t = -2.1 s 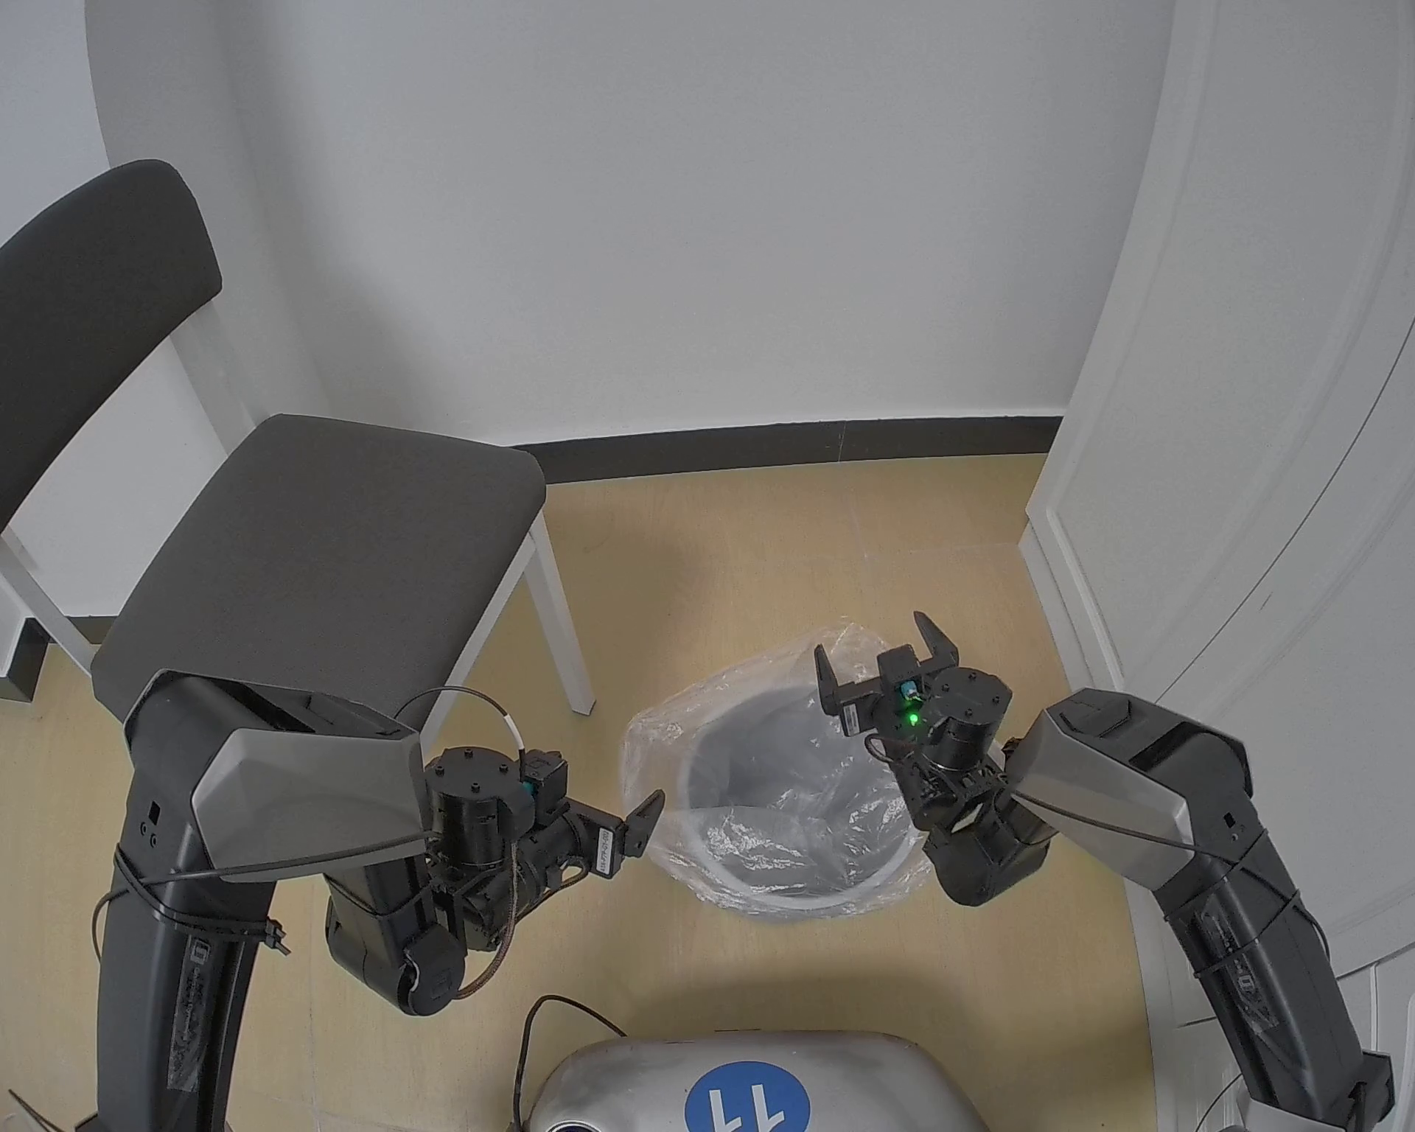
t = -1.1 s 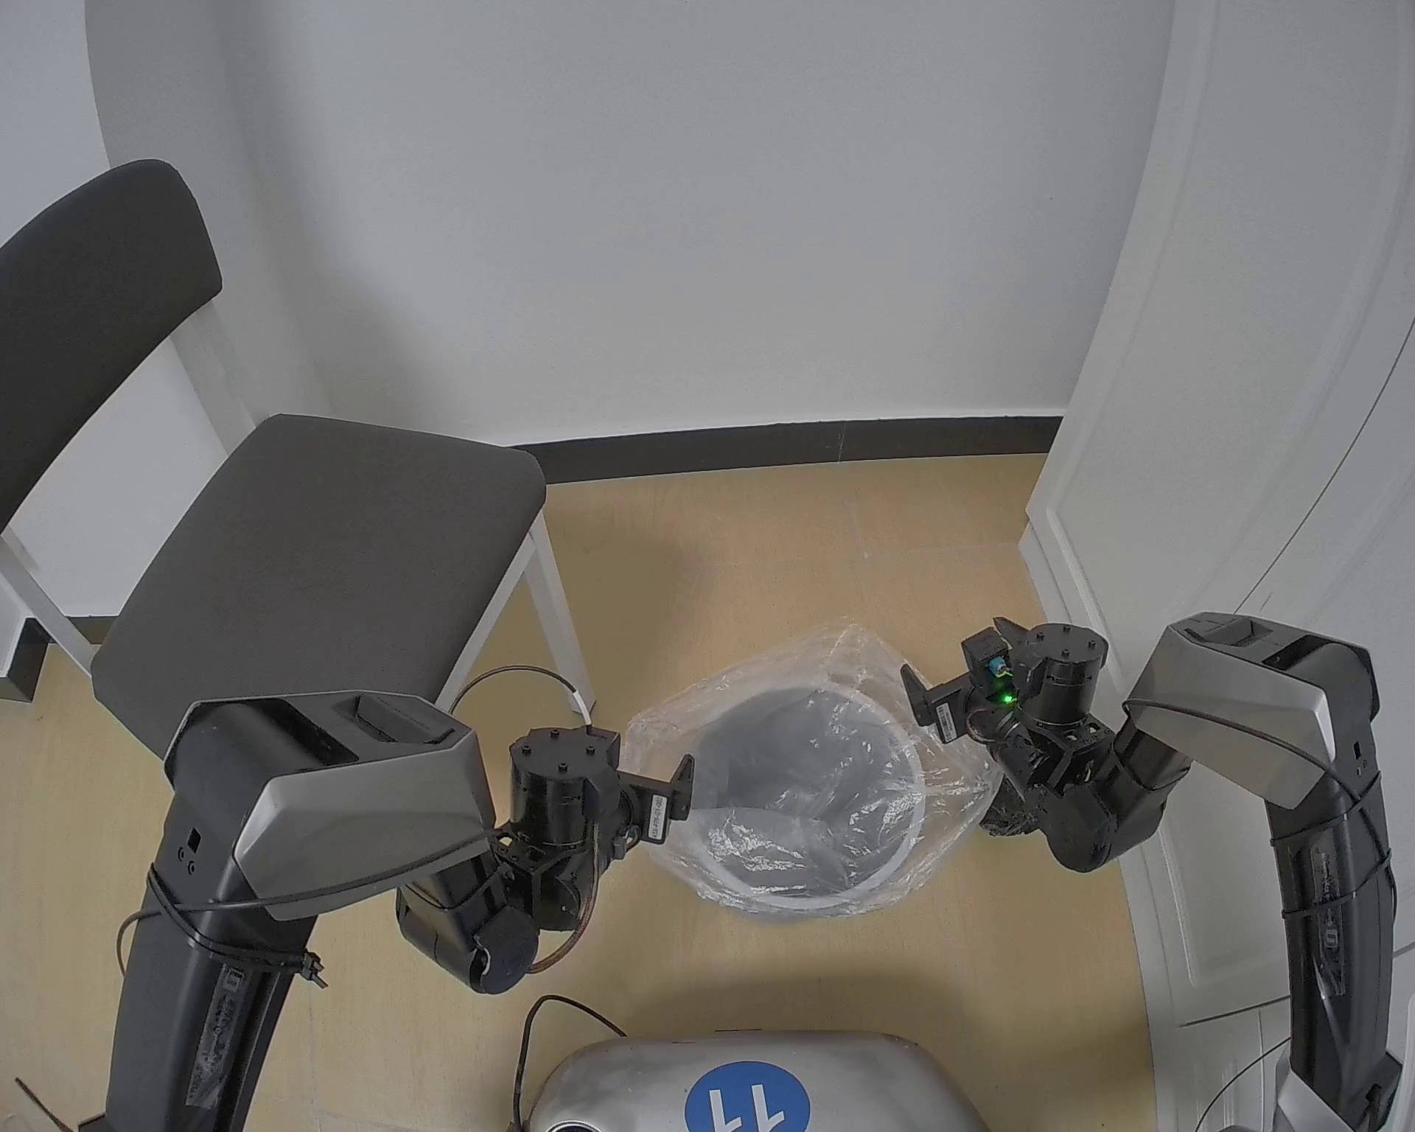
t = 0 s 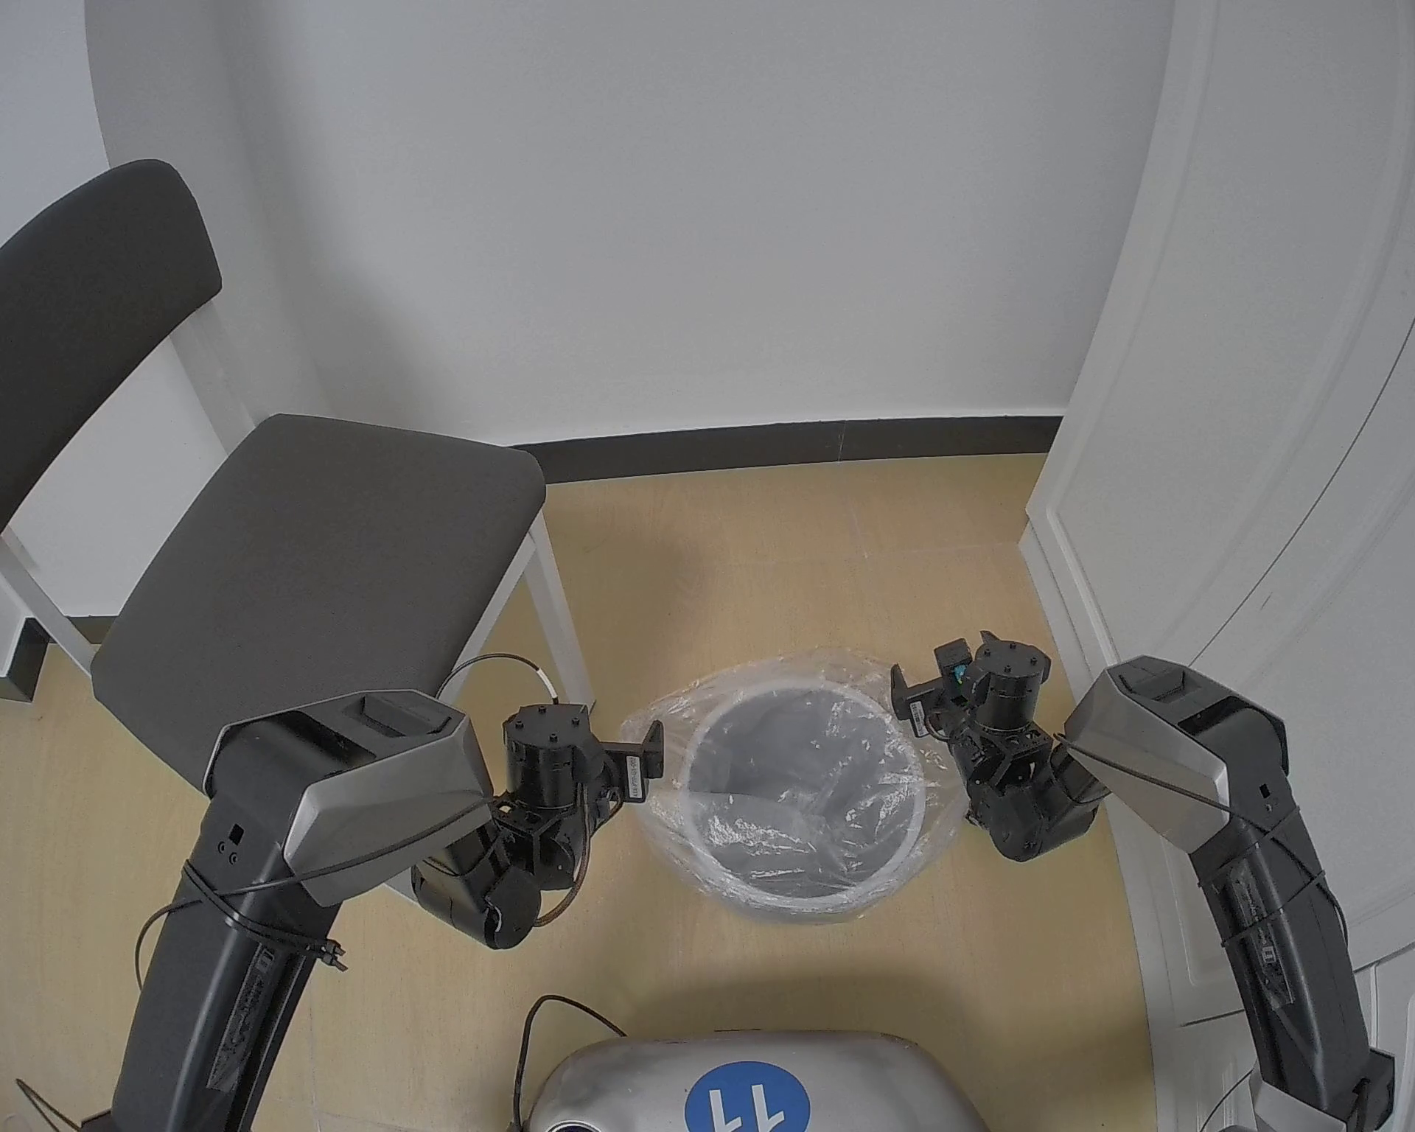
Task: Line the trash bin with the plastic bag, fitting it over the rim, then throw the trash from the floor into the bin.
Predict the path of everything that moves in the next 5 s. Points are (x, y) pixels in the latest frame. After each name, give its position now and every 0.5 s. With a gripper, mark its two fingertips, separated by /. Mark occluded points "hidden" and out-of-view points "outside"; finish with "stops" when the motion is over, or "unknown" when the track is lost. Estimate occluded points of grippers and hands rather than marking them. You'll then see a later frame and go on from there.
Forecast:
clear plastic bag: (796, 785) (794, 807) (795, 815) (793, 812) (792, 817) (792, 818) (790, 806) (786, 817) stops
robot's left gripper: (556, 726)/(652, 731) (551, 751)/(644, 755) (532, 779)/(625, 788) (537, 791)/(635, 808) (537, 812)/(633, 833) (552, 777)/(642, 799) (564, 738)/(651, 760) (536, 765)/(620, 794) (524, 750)/(613, 774) (532, 759)/(631, 776) (524, 760)/(625, 777)
robot's right gripper: (900, 669)/(982, 638) (895, 690)/(976, 662) (905, 699)/(986, 673) (931, 697)/(1015, 667) (942, 809)/(1017, 764) (939, 795)/(1012, 753) (915, 748)/(986, 711) (921, 778)/(990, 738) (944, 751)/(1019, 717) (851, 733)/(935, 687) (781, 803)/(856, 740)

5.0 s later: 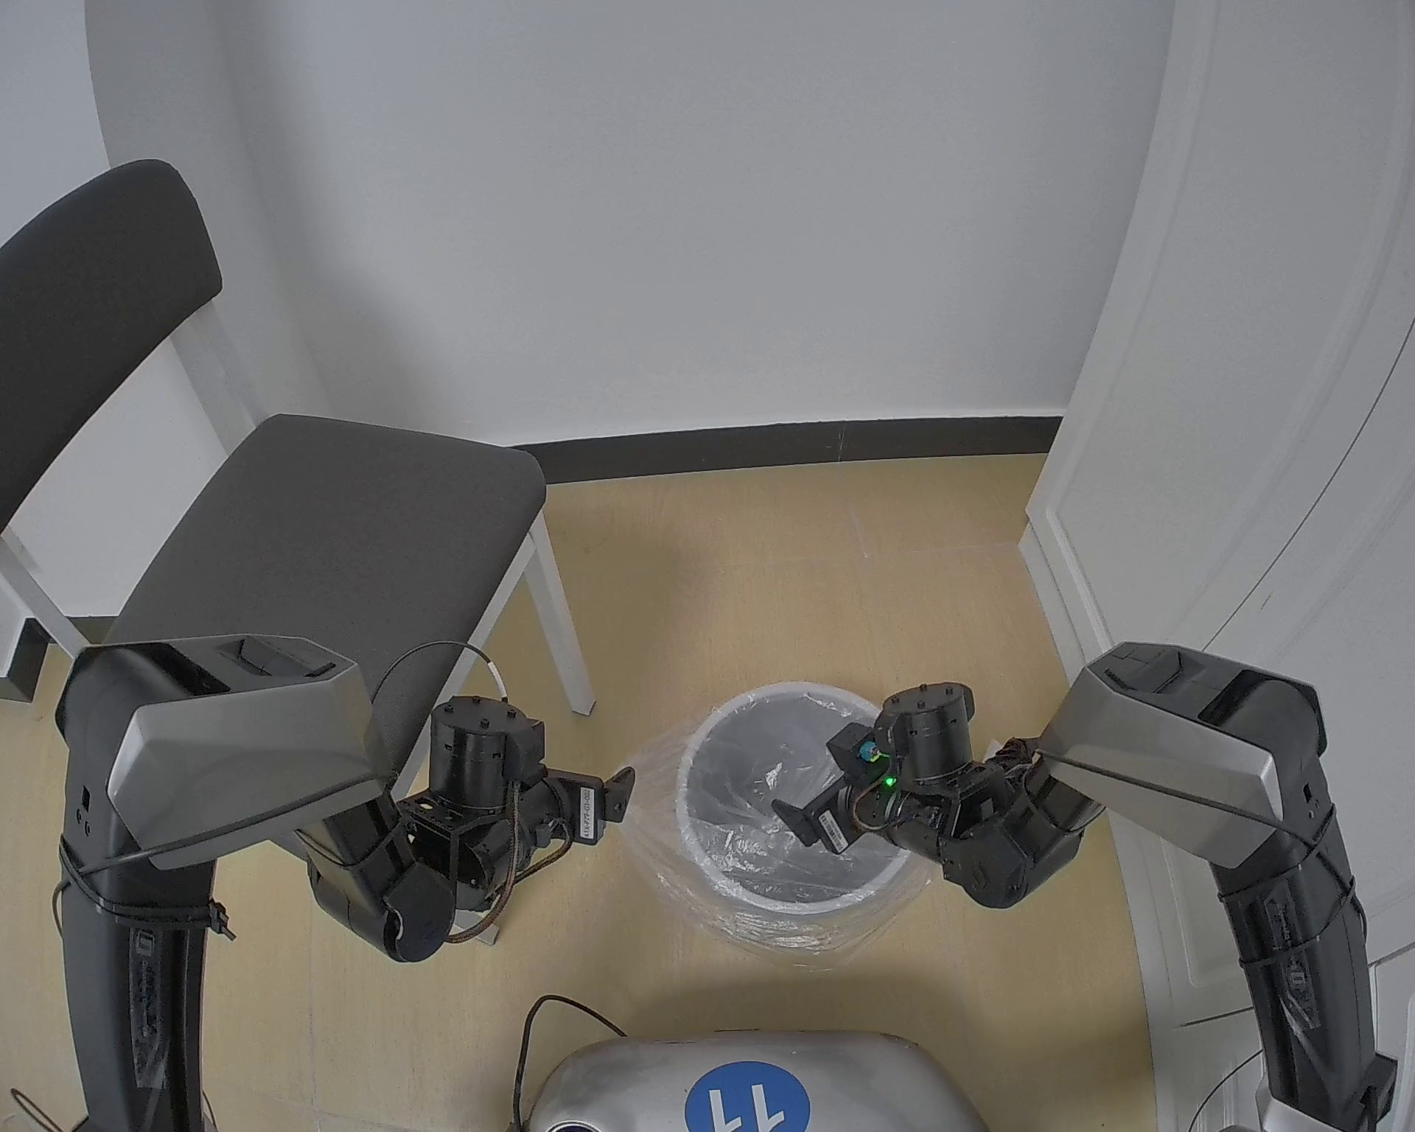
clear plastic bag: (787, 818) (787, 818) (785, 820) (785, 822) (786, 822) (787, 821) (787, 819) (794, 803) (797, 793) stops
robot's right gripper: (781, 803)/(856, 740) (735, 887)/(807, 810) (738, 914)/(807, 833) (754, 831)/(838, 756) (754, 846)/(833, 778) (744, 888)/(819, 814) (755, 905)/(827, 827) (792, 893)/(862, 818) (797, 875)/(867, 802) (776, 897)/(849, 816) (858, 797)/(935, 727)

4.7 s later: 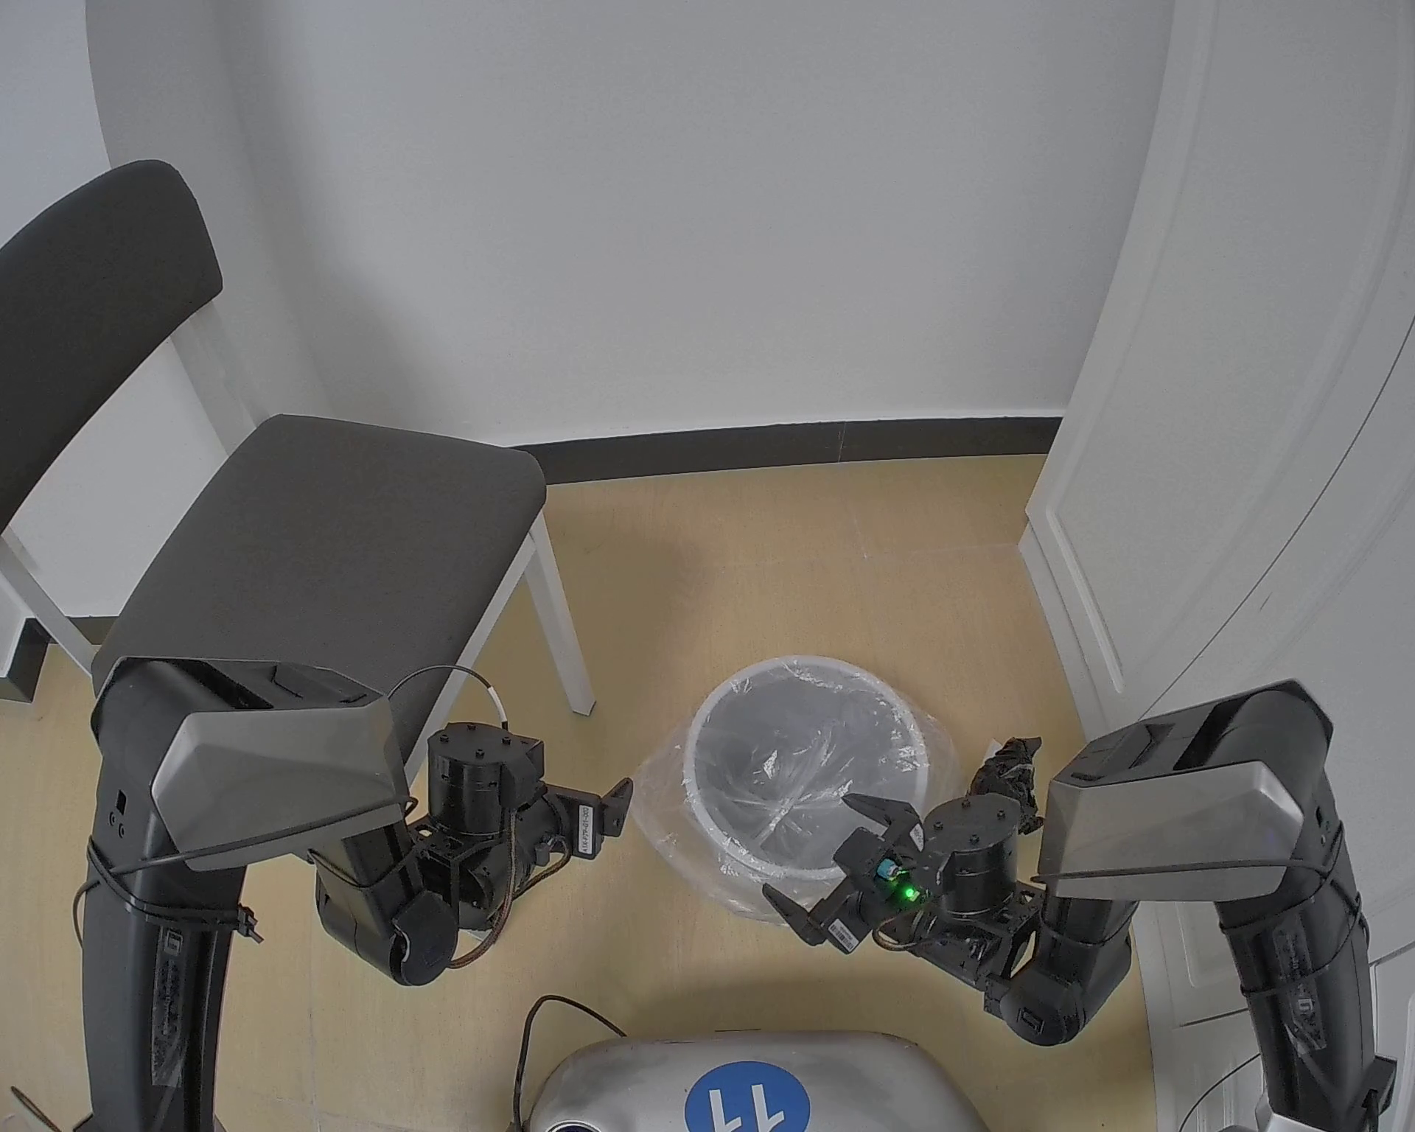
robot's right gripper: (773, 886)/(849, 802) (930, 739)/(1003, 683) (960, 754)/(1027, 711) (927, 760)/(993, 724) (907, 767)/(974, 738) (907, 771)/(973, 741) (932, 754)/(999, 726) (956, 714)/(1023, 694) (978, 741)/(1045, 728) (981, 781)/(1046, 770) (967, 792)/(1032, 779)

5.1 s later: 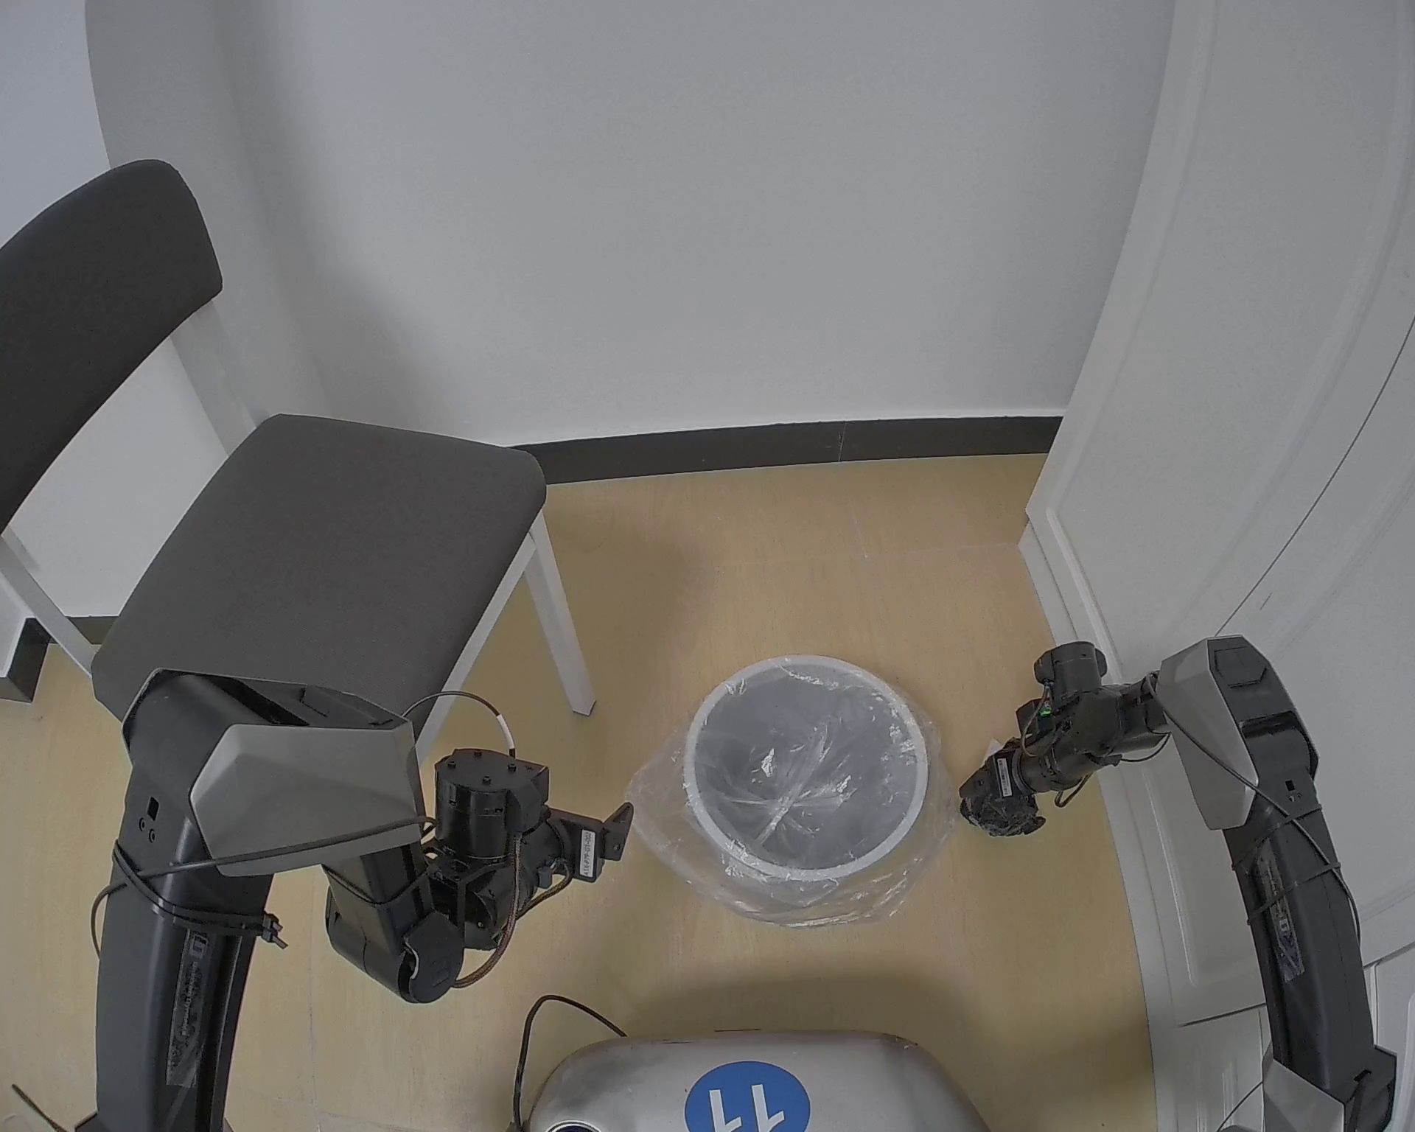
crumpled black and white trash: (1002, 789) (1016, 778) (1021, 776) (1016, 772) (1022, 759) (1040, 685) (1062, 597) (1022, 577) (942, 601) (871, 626) (838, 651)
robot's left gripper: (525, 789)/(623, 812) (523, 793)/(621, 817) (502, 839)/(609, 858) (485, 819)/(596, 833) (446, 755)/(571, 772) (395, 651)/(548, 690) (277, 558)/(444, 615) (140, 469)/(300, 520) (84, 431)/(231, 464) (60, 429)/(206, 463) (57, 433)/(203, 468)
robot's right gripper: (967, 794)/(1033, 781) (1011, 777)/(1015, 776) (1017, 774)/(1021, 773) (1012, 773)/(1016, 772) (1022, 757)/(1026, 756) (1029, 722)/(1033, 721) (1060, 627)/(1064, 625) (1048, 511)/(1054, 508) (924, 529)/(931, 524) (872, 611)/(878, 610) (834, 621)/(841, 622)

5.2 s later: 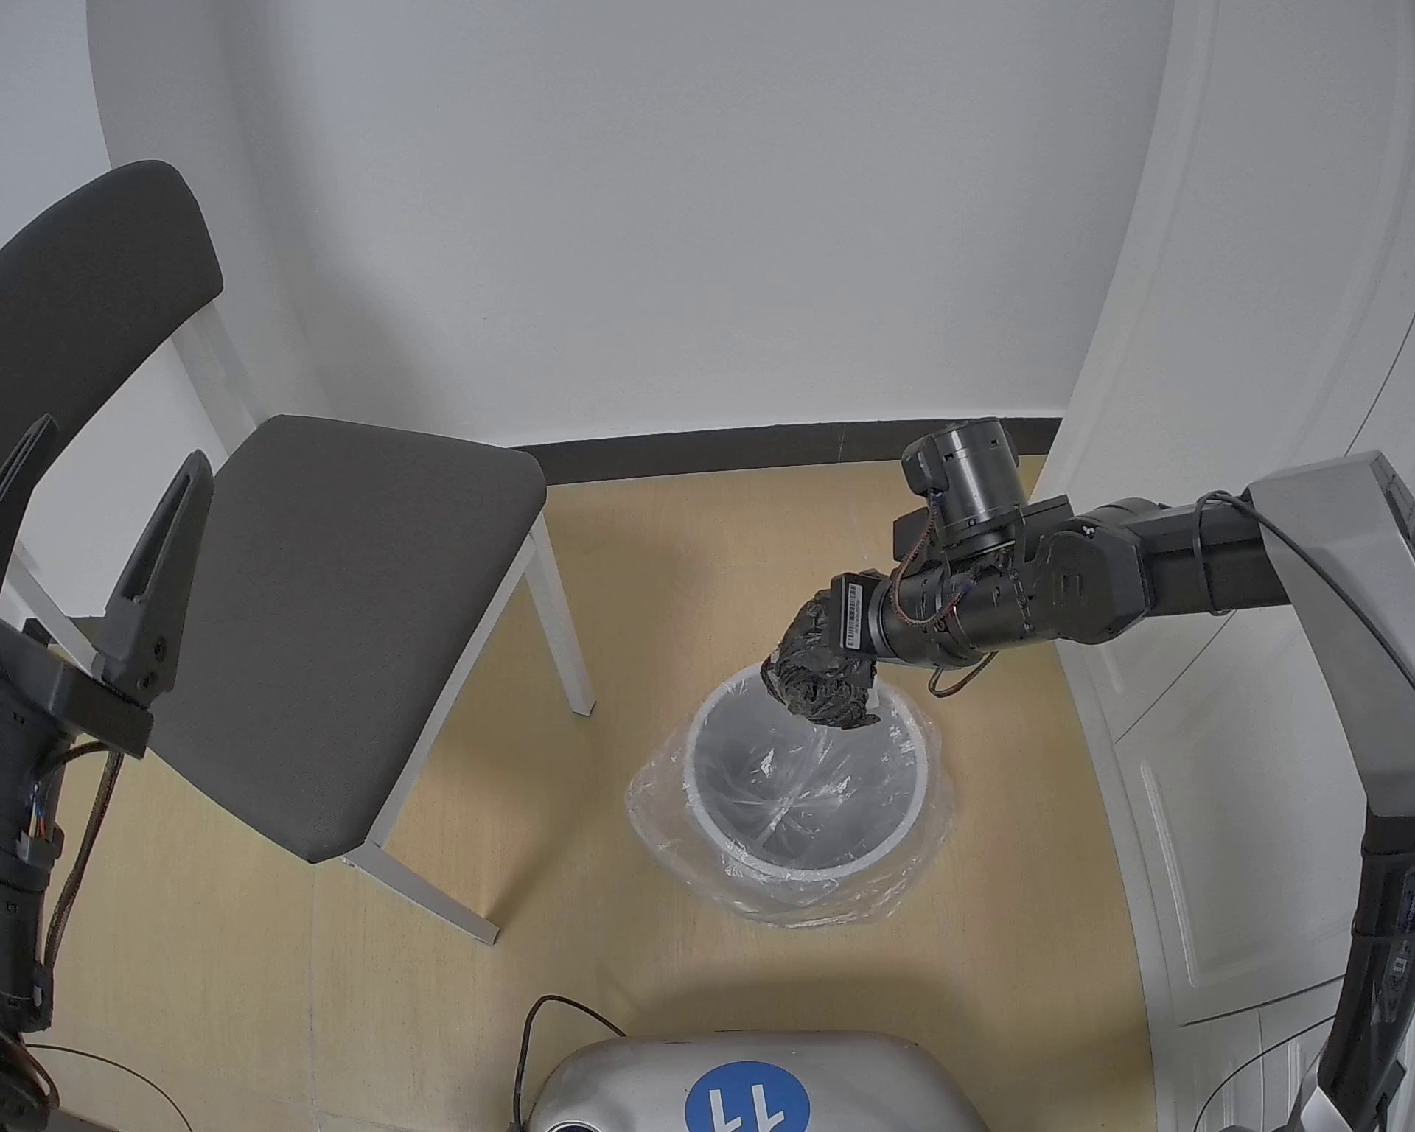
crumpled black and white trash: (825, 661) (833, 663) (840, 666) (846, 673) (841, 699) (836, 725) (831, 756) (825, 794) (823, 809) stops
robot's left gripper: (57, 435)/(204, 472) (72, 453)/(223, 501) (85, 476)/(238, 534) (77, 478)/(228, 537) (76, 470)/(219, 528) (106, 493)/(252, 564) (108, 497)/(254, 569) (110, 500)/(256, 573) (119, 511)/(268, 589) (137, 526)/(288, 605) (167, 552)/(323, 639)
robot's right gripper: (829, 642)/(835, 643) (869, 652)/(874, 648) (903, 663)/(902, 655) (904, 705)/(898, 700) (895, 717)/(890, 714) (881, 736)/(875, 733) (904, 759)/(831, 716) (897, 754)/(814, 700) (921, 711)/(876, 612) (955, 687)/(991, 584) (1009, 787)/(1058, 700)

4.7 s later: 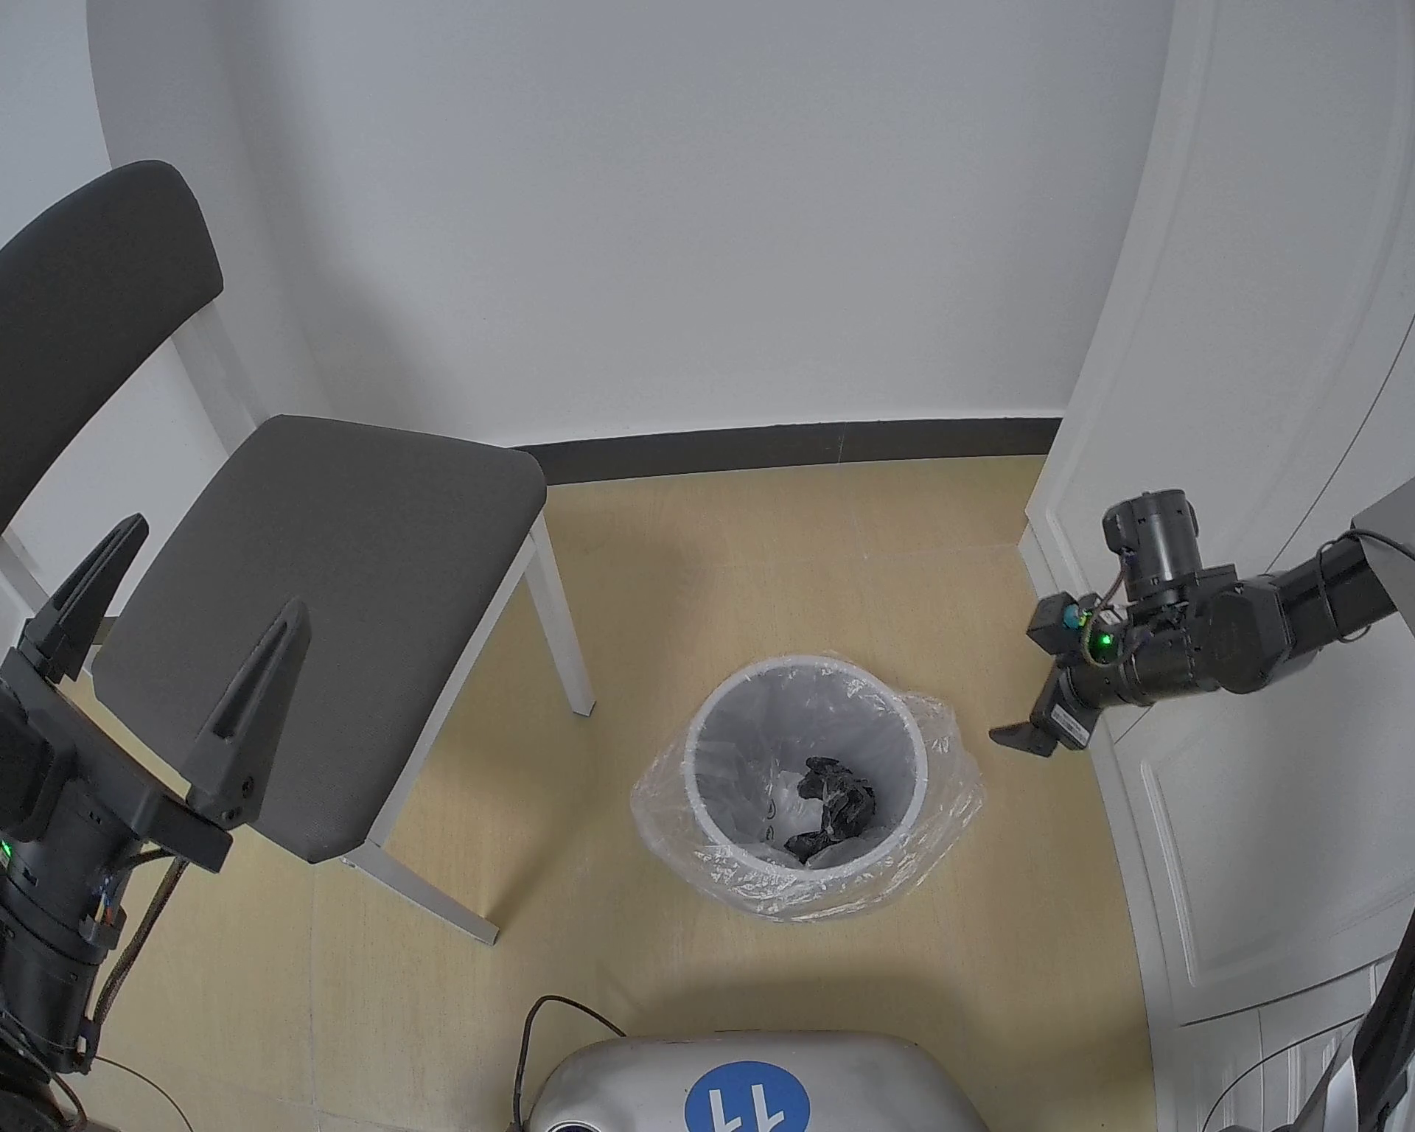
robot's left gripper: (147, 534)/(300, 616) (174, 558)/(332, 647) (179, 564)/(336, 655) (200, 584)/(357, 673) (226, 602)/(381, 684) (253, 619)/(408, 698) (261, 624)/(415, 705) (253, 605)/(403, 666) (160, 489)/(298, 495) (22, 420)/(141, 390) outside/(33, 359)
robot's right gripper: (997, 733)/(1041, 638) (994, 819)/(1041, 735) (950, 825)/(988, 759) (954, 794)/(956, 790) (928, 775)/(930, 772) (917, 835)/(931, 811) (976, 833)/(1009, 777) (1038, 676)/(1095, 628) (1095, 401)/(1189, 416) (1311, 347)/(1390, 387) outside

